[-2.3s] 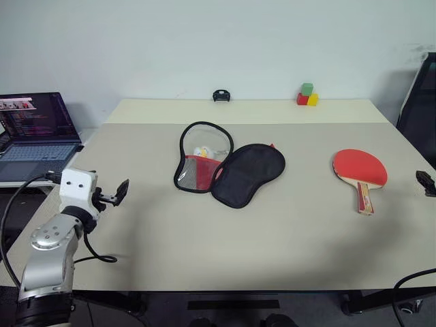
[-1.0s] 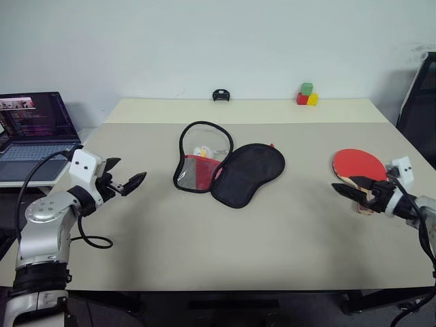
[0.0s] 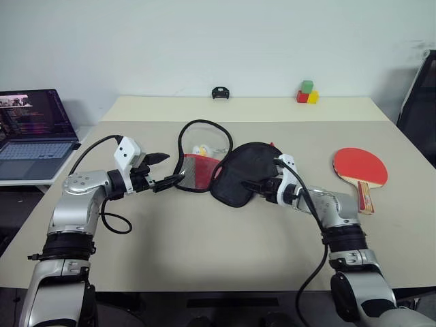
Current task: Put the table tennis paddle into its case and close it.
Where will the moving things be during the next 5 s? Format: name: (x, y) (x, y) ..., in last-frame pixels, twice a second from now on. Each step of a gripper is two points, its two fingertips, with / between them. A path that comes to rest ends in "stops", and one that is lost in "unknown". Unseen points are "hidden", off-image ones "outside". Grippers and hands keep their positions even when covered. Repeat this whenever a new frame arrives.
red and black paddle case: (228, 166) (227, 165) (237, 171) (253, 181) (259, 182) (260, 183) (260, 184) (260, 182) stops
white and yellow zipper charm: (202, 152) (201, 152) (207, 153) (217, 154) (223, 155) stops
left gripper: (185, 176)/(170, 156) (191, 178)/(176, 157) (204, 182)/(191, 160) (221, 188)/(211, 164) (228, 188)/(218, 164) (230, 190)/(220, 166) (230, 190)/(221, 167) (231, 189)/(221, 166) (231, 189)/(221, 166) (232, 188)/(221, 165) (236, 188)/(225, 164)
right gripper: (241, 183)/(249, 181) (230, 194)/(235, 191) (244, 205)/(246, 202) (272, 215)/(275, 211) (283, 215)/(286, 211) (289, 206)/(293, 203) (289, 197)/(294, 195) (292, 191)/(295, 189) (296, 186)/(298, 183) (305, 177)/(308, 176) (330, 175)/(338, 175)

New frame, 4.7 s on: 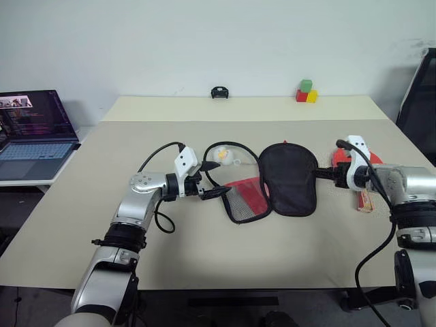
red table tennis paddle: (360, 174) (360, 174) (360, 174) (360, 174) (350, 172) (348, 170) (335, 161) (299, 164) (289, 171) stops
left gripper: (232, 188)/(221, 165) (238, 187)/(229, 164) (240, 186)/(232, 161) (241, 185)/(233, 161) (242, 185)/(233, 161) (240, 185)/(231, 161) (231, 186)/(221, 162) (229, 187)/(219, 163) (230, 187)/(219, 163) (229, 186)/(217, 163) (226, 185)/(214, 162)
right gripper: (311, 172)/(315, 172) (343, 177)/(352, 177) (352, 185)/(367, 184) (346, 189)/(367, 185) (343, 187)/(356, 185) (347, 187)/(355, 185) (337, 181)/(345, 179) (302, 187)/(310, 184) (290, 193)/(299, 191) (288, 192)/(300, 188) (284, 190)/(302, 182)

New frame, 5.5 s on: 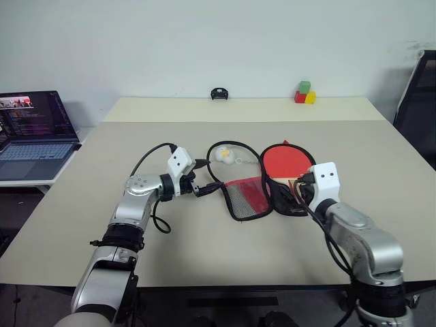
red and black paddle case: (263, 180) (263, 180) (263, 180) (267, 178) (280, 174) (295, 175) (293, 178) (292, 178) (289, 178) (284, 177) (284, 175)
left gripper: (224, 183)/(211, 161) (210, 184)/(193, 166) (206, 187)/(189, 173) (229, 180)/(213, 166) (258, 174)/(242, 159) (284, 168)/(267, 150) (272, 171)/(256, 152) (241, 172)/(229, 151) (233, 170)/(219, 148) (230, 169)/(216, 147) (228, 168)/(214, 146)
right gripper: (279, 187)/(304, 176) (288, 174)/(307, 157) (297, 171)/(315, 153) (308, 163)/(329, 146) (323, 158)/(346, 142) (333, 159)/(357, 144) (334, 169)/(359, 157) (315, 181)/(335, 173) (301, 183)/(319, 177) (292, 184)/(303, 182) (291, 185)/(296, 183)

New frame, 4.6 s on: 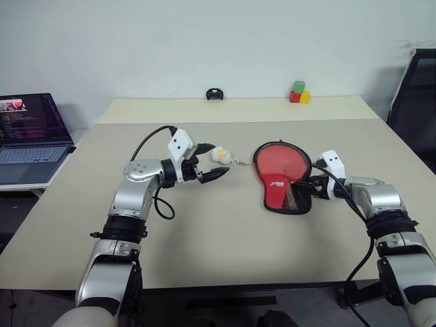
red table tennis paddle: (283, 171) (283, 171) (271, 183) (256, 198) (250, 212) (251, 218) (254, 220) stops
red and black paddle case: (283, 176) (284, 175) (272, 188) (258, 204) (251, 220) (252, 227) (254, 230) stops
white and yellow zipper charm: (221, 155) (221, 155) (219, 159) (216, 164) (216, 170) (216, 175) stops
left gripper: (230, 168)/(215, 146) (228, 168)/(213, 146) (217, 201)/(208, 175) (209, 237)/(205, 206) (201, 262)/(201, 228) (201, 265)/(202, 230) (201, 264)/(202, 230) (202, 261)/(203, 227) (203, 239)/(198, 210) (202, 205)/(188, 183) (209, 188)/(193, 171)
right gripper: (291, 184)/(300, 183) (292, 185)/(295, 183) (281, 197)/(284, 195) (267, 213)/(271, 210) (259, 230)/(263, 227) (262, 238)/(265, 234) (266, 243)/(271, 238) (272, 237)/(283, 226) (263, 217)/(277, 198) (239, 213)/(252, 192) (237, 218)/(250, 197)

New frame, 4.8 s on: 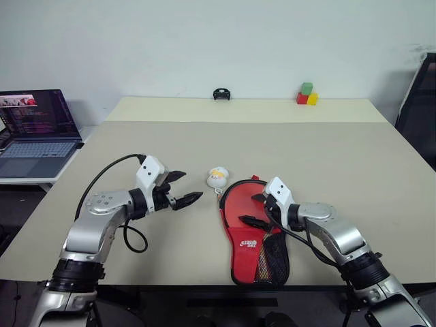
white and yellow zipper charm: (217, 178) (217, 178) (216, 179) (218, 179) (224, 174) (231, 166) (255, 160) (275, 160) (278, 173) (273, 176) (276, 177)
left gripper: (203, 193)/(187, 174) (218, 182)/(203, 167) (225, 188)/(209, 172) (222, 187)/(215, 179) (226, 181)/(222, 176) (231, 171)/(227, 166) (255, 164)/(250, 159) (276, 164)/(270, 158) (281, 178)/(273, 168) (255, 169)/(238, 154) (223, 174)/(210, 158)
right gripper: (238, 217)/(251, 197) (235, 218)/(248, 198) (233, 219)/(247, 199) (235, 219)/(249, 200) (236, 220)/(251, 201) (236, 221)/(250, 202) (232, 221)/(249, 202) (231, 224)/(249, 205) (230, 223)/(249, 206) (229, 223)/(246, 205) (235, 223)/(253, 206)

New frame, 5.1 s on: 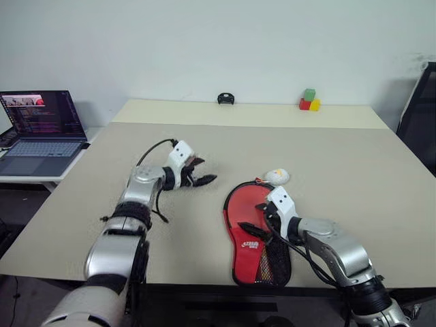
red table tennis paddle: (257, 222) (257, 222) (257, 222) (257, 222) (257, 222) (257, 222) (257, 222) (255, 223) (256, 225) (260, 225) (264, 227)
white and yellow zipper charm: (277, 177) (276, 176) (275, 176) (275, 175) (275, 175) (275, 175) (273, 174) (293, 174) (315, 198) (329, 240) (327, 285)
left gripper: (217, 176)/(205, 160) (233, 197)/(223, 178) (248, 211)/(241, 189) (261, 219)/(254, 196) (262, 219)/(255, 196) (261, 219)/(254, 196) (262, 213)/(254, 191) (259, 217)/(253, 193) (258, 220)/(255, 196) (263, 221)/(258, 198) (266, 223)/(262, 199)
right gripper: (237, 223)/(255, 206) (255, 208)/(272, 193) (270, 187)/(289, 173) (274, 170)/(292, 158) (264, 163)/(283, 157) (260, 172)/(279, 167) (263, 170)/(268, 167) (283, 169)/(288, 167) (302, 194)/(307, 191) (313, 237)/(319, 233) (310, 286)/(317, 281)

